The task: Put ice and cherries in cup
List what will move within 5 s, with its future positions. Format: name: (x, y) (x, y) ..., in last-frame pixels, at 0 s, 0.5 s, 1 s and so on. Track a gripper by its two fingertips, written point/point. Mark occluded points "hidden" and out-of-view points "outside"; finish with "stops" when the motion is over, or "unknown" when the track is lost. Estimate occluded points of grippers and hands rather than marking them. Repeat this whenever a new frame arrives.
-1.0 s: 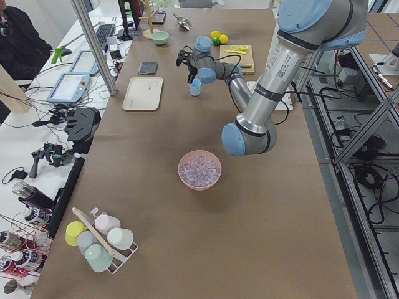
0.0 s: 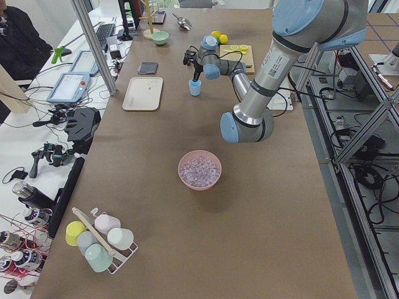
robot's left gripper: (194, 82)/(195, 78) (188, 82)/(191, 71) (171, 88)/(175, 76) (148, 97)/(152, 84) (134, 103)/(139, 90) (131, 106)/(137, 93) (131, 106)/(137, 93) (131, 106)/(137, 93) (131, 106)/(138, 92) (130, 106)/(137, 92) (132, 110)/(138, 96)
robot's right gripper: outside outside (189, 9)/(191, 5) (188, 28)/(190, 22) (189, 48)/(189, 42) (191, 63)/(190, 57) (191, 65)/(189, 58) (190, 65)/(189, 60) (189, 63)/(188, 62) (185, 57)/(185, 56) (184, 63)/(184, 62)

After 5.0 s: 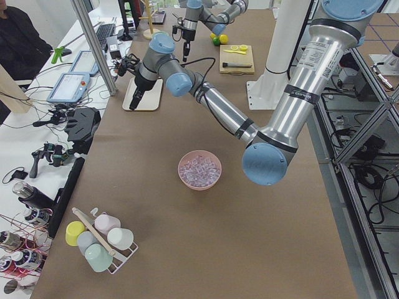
robot's left gripper: (132, 109)/(138, 96) (134, 115)/(140, 101) (135, 120)/(140, 105) (135, 121)/(140, 106) (135, 121)/(140, 106) (137, 121)/(142, 106) (135, 149)/(144, 132) (141, 184)/(150, 164) (149, 198)/(156, 177) (152, 203)/(158, 182) (156, 207)/(162, 185)
robot's right gripper: (184, 62)/(183, 62) (193, 74)/(193, 74) (197, 78)/(196, 77) (197, 78)/(197, 77) (196, 79)/(196, 77) (194, 72)/(194, 67) (193, 38)/(194, 32) (198, 13)/(197, 7) (205, 2)/outside outside (207, 0)/outside

